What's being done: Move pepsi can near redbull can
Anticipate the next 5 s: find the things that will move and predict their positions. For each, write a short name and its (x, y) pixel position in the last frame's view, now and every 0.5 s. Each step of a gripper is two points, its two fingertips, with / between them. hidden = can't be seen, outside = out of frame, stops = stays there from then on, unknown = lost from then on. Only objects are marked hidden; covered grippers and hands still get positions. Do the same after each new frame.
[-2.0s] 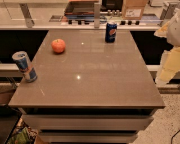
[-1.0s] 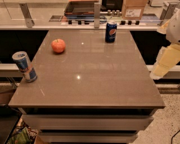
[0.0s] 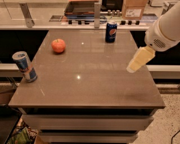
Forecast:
robot gripper: (130, 70)/(147, 33) (123, 65)/(143, 33) (120, 57)/(141, 32) (118, 53)/(138, 30) (115, 49)/(136, 28) (112, 43)/(133, 25) (110, 39)/(130, 23) (108, 38)/(129, 22) (107, 36)/(126, 22) (105, 34)/(123, 22) (104, 33)/(121, 22)

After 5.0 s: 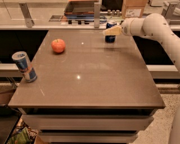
blue pepsi can: (111, 32) (111, 32) (111, 32) (111, 32) (111, 31) (110, 31) (107, 32) (104, 31) (100, 31) (94, 34) (87, 39)
robot gripper: (104, 33)/(121, 22) (104, 32)/(121, 22) (105, 31)/(117, 23) (106, 29)/(113, 24) (107, 28)/(111, 24) (106, 28)/(110, 24) (103, 29)/(108, 24) (99, 28)/(104, 24) (95, 28)/(101, 23) (89, 32)/(95, 26) (81, 37)/(87, 30)

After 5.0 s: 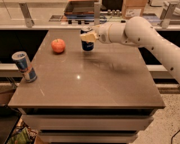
blue pepsi can: (87, 39) (81, 43) (75, 47) (69, 52) (62, 57) (61, 60) (63, 64) (63, 67) (60, 67) (56, 67) (54, 66)
robot gripper: (81, 37)/(87, 30) (74, 42)/(81, 35) (68, 46)/(75, 38) (61, 51)/(68, 43) (53, 55)/(61, 47) (52, 59)/(59, 50) (53, 64)/(62, 54) (53, 68)/(61, 56) (51, 68)/(58, 57) (47, 67)/(54, 56) (45, 67)/(53, 55)

